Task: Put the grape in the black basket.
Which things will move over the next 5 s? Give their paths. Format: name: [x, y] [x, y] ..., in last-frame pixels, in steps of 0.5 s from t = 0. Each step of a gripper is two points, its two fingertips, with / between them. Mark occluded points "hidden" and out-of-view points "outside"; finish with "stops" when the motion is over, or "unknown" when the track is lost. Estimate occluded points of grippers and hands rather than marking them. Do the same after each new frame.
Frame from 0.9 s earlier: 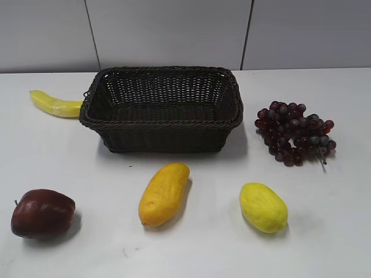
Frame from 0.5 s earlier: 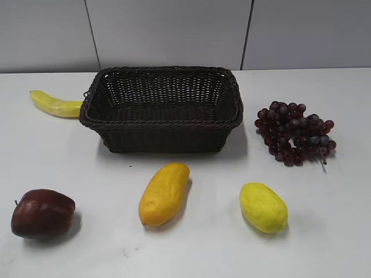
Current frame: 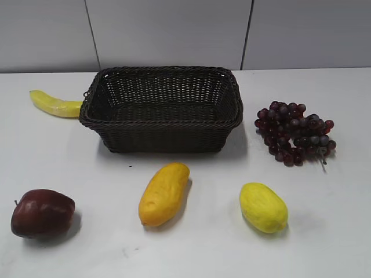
bunch of dark red grapes: [294, 132] [294, 132] [294, 132] [294, 132] [294, 132] [295, 133] [286, 112] [262, 58] [233, 10] [195, 53] [186, 99]
robot's right gripper: outside outside outside outside [319, 106]/[349, 104] [299, 126]/[325, 122] [309, 123]/[315, 122] [336, 16]/[342, 15] outside [203, 9]/[208, 9] [187, 79]/[209, 78]

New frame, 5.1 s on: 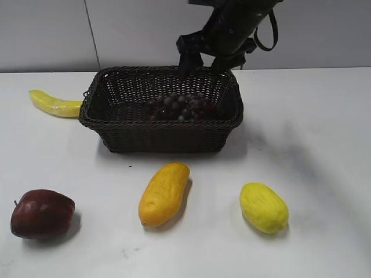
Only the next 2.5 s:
robot's right gripper: [183, 74]/[211, 73] [248, 35]/[275, 34] [337, 31]/[369, 32] outside outside outside

